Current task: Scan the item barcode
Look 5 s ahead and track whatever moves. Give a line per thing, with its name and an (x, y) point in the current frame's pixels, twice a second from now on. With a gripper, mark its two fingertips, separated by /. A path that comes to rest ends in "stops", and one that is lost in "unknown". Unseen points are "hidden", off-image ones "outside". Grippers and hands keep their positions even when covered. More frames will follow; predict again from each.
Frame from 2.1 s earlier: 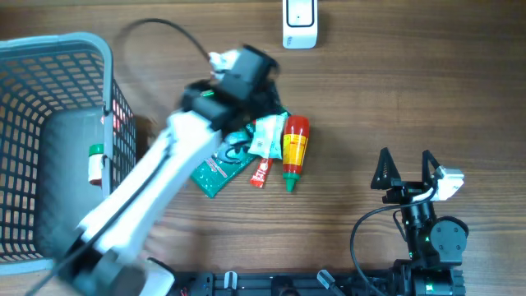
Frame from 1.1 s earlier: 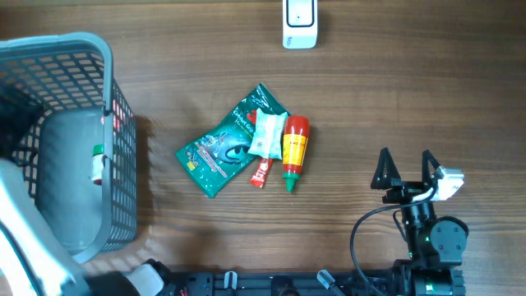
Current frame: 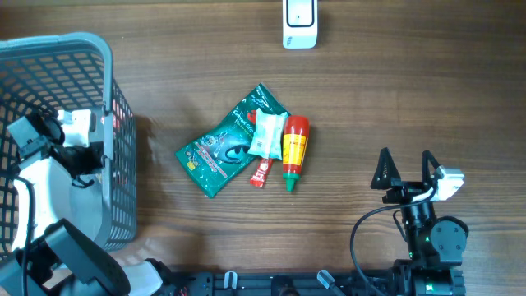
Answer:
small red and white packet: (112, 118) (112, 118) (112, 118) (112, 118) (112, 118) (114, 118) (122, 118) stops
robot's left gripper: (84, 155)/(123, 152) (91, 158)/(121, 152) (96, 155)/(114, 148) (95, 153)/(112, 147) (77, 151)/(112, 132) (104, 191)/(120, 153) (115, 197)/(135, 161) (95, 181)/(118, 147) (107, 202)/(130, 168) (109, 201)/(127, 176) (79, 167)/(97, 143)

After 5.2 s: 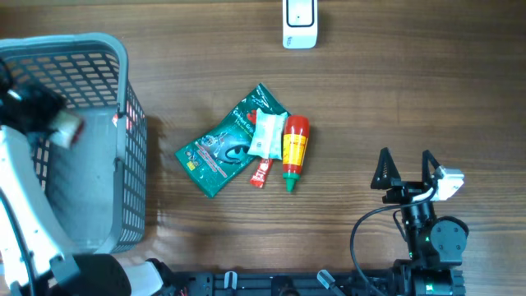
small jar with green lid: (62, 127) (107, 62) (198, 91) (290, 120) (324, 135) (321, 139) (321, 139) (327, 139) stops
robot's left gripper: (33, 125)/(52, 97) (82, 34)/(111, 13) (274, 53)/(306, 52) (323, 112)/(350, 116) (319, 128)/(356, 134) (247, 43)/(293, 37) (64, 81)/(104, 44) (64, 124)/(90, 87) (112, 136)/(134, 108) (126, 128)/(140, 112) (120, 129)/(120, 129)

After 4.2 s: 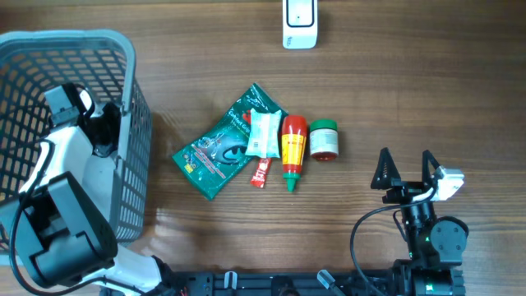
small red and white packet: hidden hidden (96, 106) (75, 91) (161, 91) (243, 111) (268, 119) (242, 142) (235, 145) (231, 147) (231, 148)
robot's left gripper: (121, 135)/(143, 109) (125, 129)/(135, 118) (98, 125)/(99, 124) (50, 101)/(50, 101) (157, 99)/(158, 99) (236, 111)/(236, 111) (254, 120)/(255, 120) (222, 148)/(237, 134) (185, 171)/(217, 143) (149, 191)/(181, 163) (146, 185)/(177, 156)

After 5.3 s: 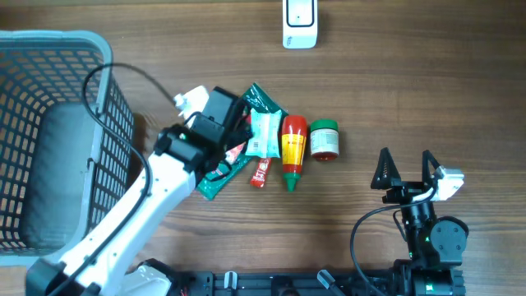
small jar with green lid: (325, 139) (325, 139) (325, 139) (325, 139) (325, 139) (325, 139) (324, 140) (324, 141) (319, 140) (314, 137) (311, 131)
robot's left gripper: (201, 138)/(240, 119) (157, 85)/(211, 86) (145, 166)/(197, 172) (148, 169)/(200, 174) stops
robot's right gripper: (384, 149)/(423, 151) (384, 149)/(423, 151) (386, 148)/(413, 153) (358, 161)/(373, 164) (359, 145)/(387, 162) (327, 129)/(361, 139) (313, 136)/(346, 139) (316, 142)/(339, 144) (316, 142)/(338, 147) (298, 135)/(305, 144) (296, 119)/(301, 146)

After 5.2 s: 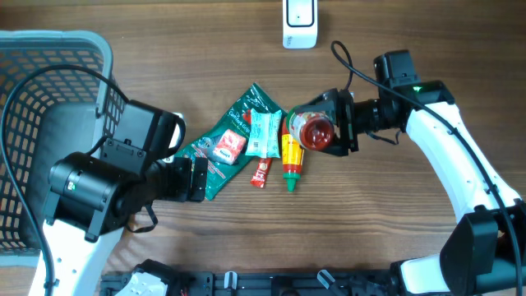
small jar with green lid: (311, 128) (308, 106) (319, 75) (330, 44) (307, 26) (302, 16) (411, 55) (501, 92) (512, 113) hidden hidden
robot's right gripper: (295, 112)/(301, 143) (293, 91)/(297, 124) (294, 78)/(299, 99) (316, 39)/(332, 48) (292, 17)/(307, 28) (293, 10)/(310, 23) (426, 15)/(446, 33) (493, 82)/(511, 101) outside outside (514, 19)/outside

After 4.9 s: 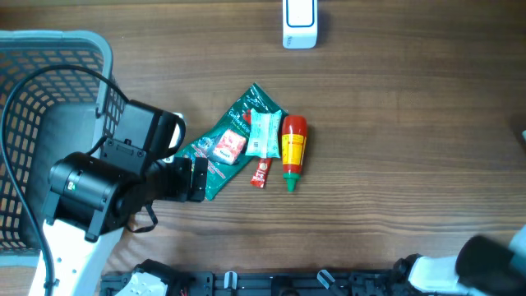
red sauce bottle with yellow label: (293, 150) (293, 150) (293, 150) (293, 150) (293, 150) (293, 150) (299, 152) (306, 153) (313, 153) (321, 154) (321, 154)
robot's right gripper: outside (461, 36)/(486, 81) (445, 53)/(473, 96) (355, 63)/(398, 90) (298, 106)/(337, 119) (284, 132)/(320, 136) (286, 135)/(320, 136) (293, 133)/(315, 134) (322, 139)/(343, 153) (323, 128)/(340, 158) (329, 122)/(370, 137)

